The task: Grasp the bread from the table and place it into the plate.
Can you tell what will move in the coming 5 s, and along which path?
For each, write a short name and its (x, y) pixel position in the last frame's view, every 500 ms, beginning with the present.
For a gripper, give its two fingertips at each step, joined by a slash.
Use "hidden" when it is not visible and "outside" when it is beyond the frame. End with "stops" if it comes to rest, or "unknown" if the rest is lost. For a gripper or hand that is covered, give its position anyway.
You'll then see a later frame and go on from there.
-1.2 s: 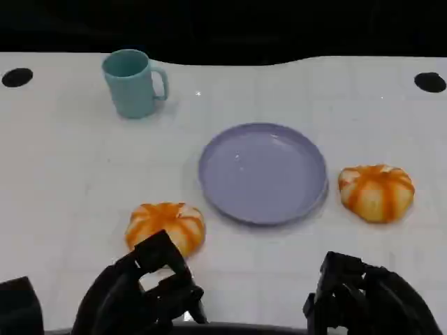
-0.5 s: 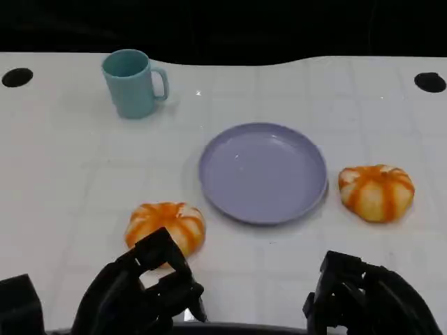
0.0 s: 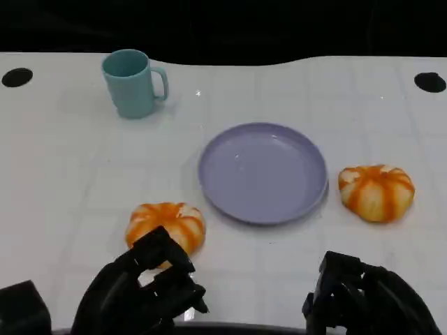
orange-striped bread bun: (166, 234) (166, 234) (166, 234) (166, 234) (166, 233) (166, 231) (166, 226) (165, 223) (161, 209) (171, 180) (192, 155)
left gripper: (204, 290)/(193, 271) (207, 280)/(217, 217) (194, 279)/(206, 194) (186, 277)/(204, 193) (180, 269)/(200, 198) (172, 260)/(195, 204) (174, 254)/(194, 208) (176, 251)/(192, 211) (173, 238)/(187, 201) (182, 213)/(195, 176) (199, 190)/(214, 152)
right gripper: (307, 308)/(318, 299) (303, 308)/(315, 300) (301, 307)/(313, 298) (302, 307)/(314, 298) (303, 308)/(315, 300) (303, 310)/(315, 302) (304, 310)/(315, 301) (304, 309)/(316, 301) (304, 311)/(316, 302) (301, 312)/(314, 303) (298, 311)/(311, 302)

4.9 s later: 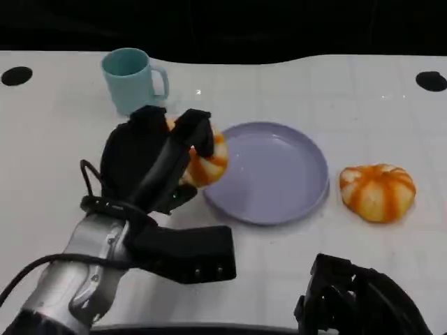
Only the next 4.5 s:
orange-striped bread bun: (186, 152) (212, 166) (237, 179) (252, 187) stops
left gripper: (195, 190)/(207, 154) (216, 191)/(238, 144) (237, 191)/(268, 135) (248, 194)/(278, 132) (243, 198)/(259, 137) (234, 219)/(231, 176) (222, 258)/(201, 254) (220, 280)/(201, 273) (221, 293)/(202, 283) (223, 299)/(205, 288)
right gripper: (298, 311)/(311, 301) (297, 312)/(309, 303) (296, 314)/(308, 305) (297, 315)/(308, 306) (299, 313)/(311, 304) (301, 313)/(312, 304) (300, 314)/(312, 305) (304, 314)/(316, 304) (307, 313)/(319, 305) (310, 313)/(322, 305)

